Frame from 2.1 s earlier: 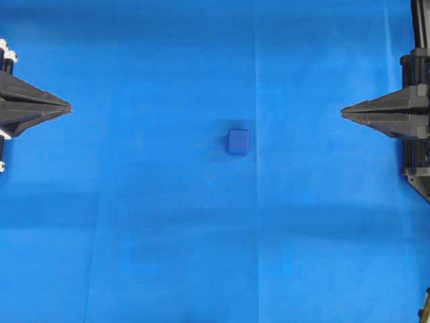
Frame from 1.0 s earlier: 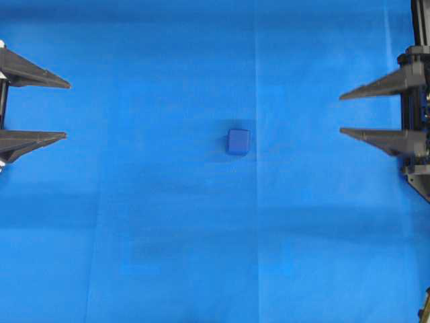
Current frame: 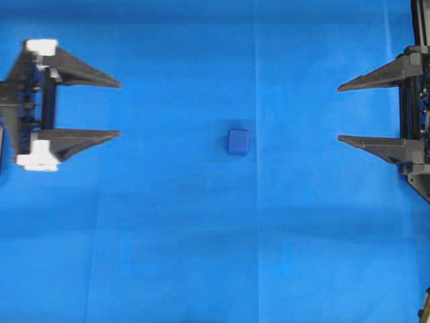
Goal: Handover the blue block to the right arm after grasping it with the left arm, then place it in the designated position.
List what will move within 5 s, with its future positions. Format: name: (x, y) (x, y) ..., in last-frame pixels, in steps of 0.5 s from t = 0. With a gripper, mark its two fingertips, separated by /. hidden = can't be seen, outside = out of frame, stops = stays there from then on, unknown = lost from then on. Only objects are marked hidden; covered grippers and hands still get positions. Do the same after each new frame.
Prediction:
left gripper: (121, 85)/(120, 133) (187, 84)/(187, 132) (253, 84)/(255, 131) (266, 93)/(268, 137) (258, 103)/(258, 145) (254, 110)/(255, 150) (254, 111)/(255, 150) (253, 114)/(254, 152) (247, 124)/(248, 158) (243, 128)/(243, 160) (240, 130)/(240, 157)
right gripper: (337, 89)/(338, 137) (337, 89)/(338, 137) (337, 89)/(337, 137) (337, 89)/(337, 138) (336, 90)/(337, 139) (335, 91)/(336, 139) (335, 91)/(336, 139) (335, 91)/(336, 139) (333, 92)/(334, 140) (329, 93)/(331, 141) (328, 94)/(329, 141)

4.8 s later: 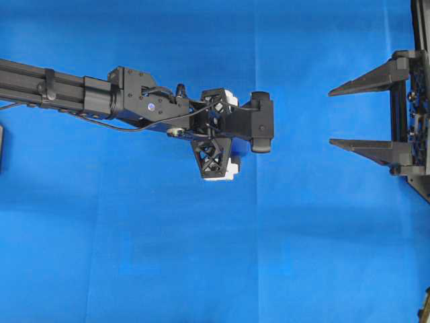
blue block: (238, 142) (239, 143) (239, 141) (241, 135) (246, 131) (249, 127) (249, 126) (246, 124) (244, 124) (241, 123) (223, 118)
left gripper: (241, 129)/(241, 159) (239, 132)/(239, 155) (239, 129)/(239, 153) (245, 123)/(247, 151) (251, 116)/(252, 147) (253, 112)/(255, 145) (253, 110)/(255, 143) (251, 108)/(253, 142) (249, 106)/(251, 142) (246, 105)/(250, 142) (229, 98)/(234, 140)

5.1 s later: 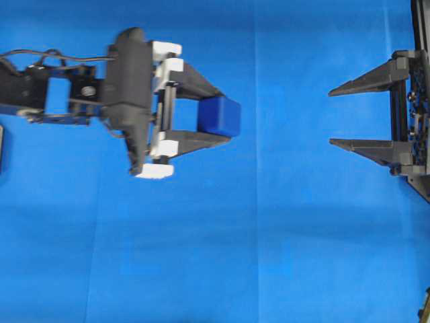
blue block: (219, 116) (200, 119) stops
left gripper: (225, 96)/(230, 139) (210, 100)/(213, 143) stops
right gripper: (328, 94)/(329, 141) (329, 93)/(329, 141) (330, 94)/(330, 143) (332, 98)/(329, 145) (337, 113)/(328, 139) (337, 117)/(327, 138) (337, 117)/(327, 138) (337, 118)/(328, 140) (329, 117)/(320, 139) (276, 120)/(274, 140) (214, 123)/(218, 142)

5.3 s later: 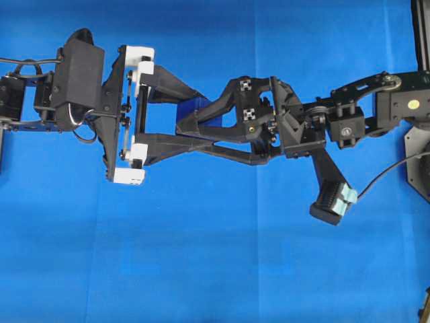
blue block: (200, 119) (199, 117) (199, 116) (199, 115) (199, 115) (233, 110) (268, 109) (290, 114) (311, 119) (321, 116) (325, 110)
left gripper: (210, 100)/(213, 143) (210, 99)/(213, 142) (210, 99)/(213, 140) (210, 97)/(213, 142) (211, 97)/(212, 149) (203, 103)/(200, 155) (195, 106)/(191, 157) (192, 106)/(188, 156) stops
right gripper: (177, 125)/(186, 143) (177, 123)/(186, 138) (176, 122)/(186, 134) (176, 121)/(186, 133) (176, 120)/(187, 133) (213, 113)/(221, 129) (249, 107)/(255, 131) (270, 105)/(276, 137) (291, 102)/(296, 143) (302, 93)/(305, 140) (307, 87)/(308, 135)

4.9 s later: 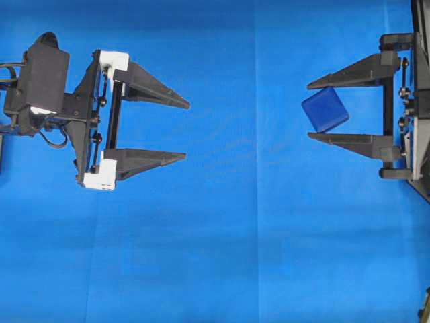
blue block: (325, 110) (325, 110) (325, 110) (324, 110) (328, 119) (327, 131) (297, 140) (262, 144) (242, 149) (232, 154) (230, 155)
right gripper: (307, 87)/(308, 135) (307, 87)/(308, 135) (307, 87)/(308, 135) (305, 88)/(306, 134) (310, 98)/(309, 141) (310, 112)/(309, 152) (281, 123)/(281, 160) (248, 128)/(247, 161) (229, 136)/(229, 166) (221, 141)/(221, 170) (218, 141)/(218, 171)

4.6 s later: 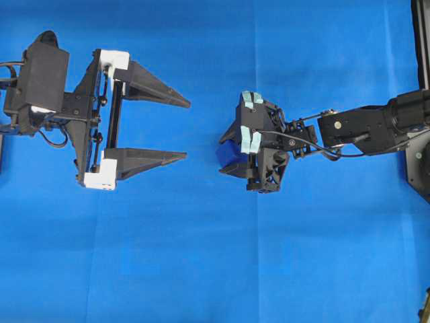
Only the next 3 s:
blue block: (230, 154) (230, 155) (242, 156) (248, 156) stops
right gripper: (219, 141)/(219, 171) (218, 141)/(218, 171) (219, 139)/(218, 173) (225, 131)/(223, 170) (234, 120)/(233, 162) (261, 99)/(259, 145) (287, 85)/(284, 134)

